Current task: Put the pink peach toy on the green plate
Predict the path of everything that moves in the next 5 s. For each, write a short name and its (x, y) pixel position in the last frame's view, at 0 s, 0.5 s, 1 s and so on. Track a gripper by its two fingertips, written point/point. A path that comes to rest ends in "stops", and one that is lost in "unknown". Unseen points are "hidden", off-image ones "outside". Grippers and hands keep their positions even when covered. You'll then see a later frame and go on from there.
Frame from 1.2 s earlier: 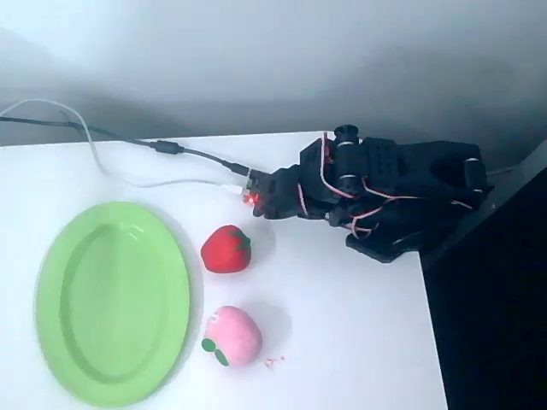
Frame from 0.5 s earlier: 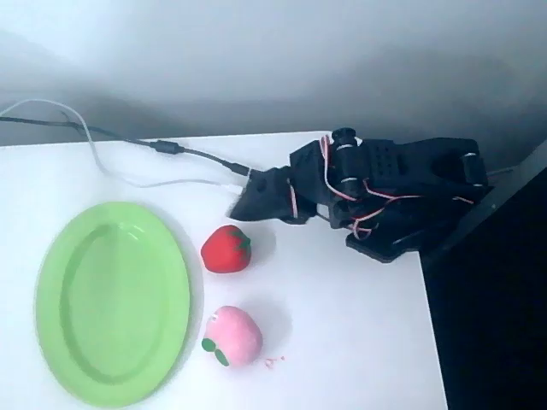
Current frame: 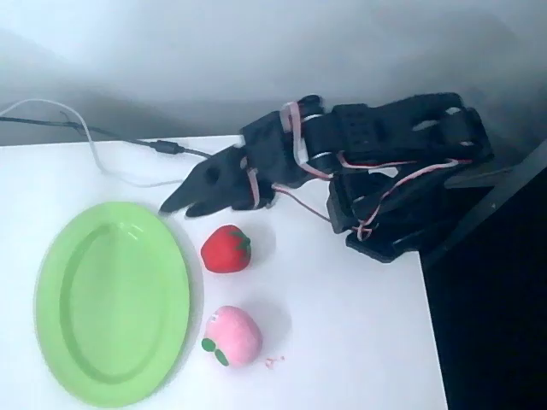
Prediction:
pink peach toy: (232, 337) (232, 337) (229, 341) (224, 347) (216, 364) (194, 298) (164, 284) (133, 287) (140, 283) (148, 281) (148, 281)
gripper: (130, 194)/(150, 207) (182, 358)/(244, 366) (209, 366)/(279, 363) (193, 393)/(265, 387) outside (182, 361)/(193, 360) (73, 305)/(83, 304) (66, 316)/(110, 312) (60, 313)/(142, 308) (1, 233)/(70, 246) (196, 181)/(196, 181)

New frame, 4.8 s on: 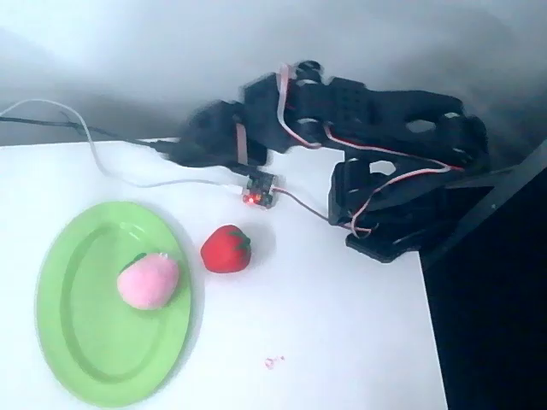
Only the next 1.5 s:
gripper: (124, 135)/(127, 137) (226, 214)/(226, 214) (250, 245)/(250, 245) (250, 245)/(250, 245)

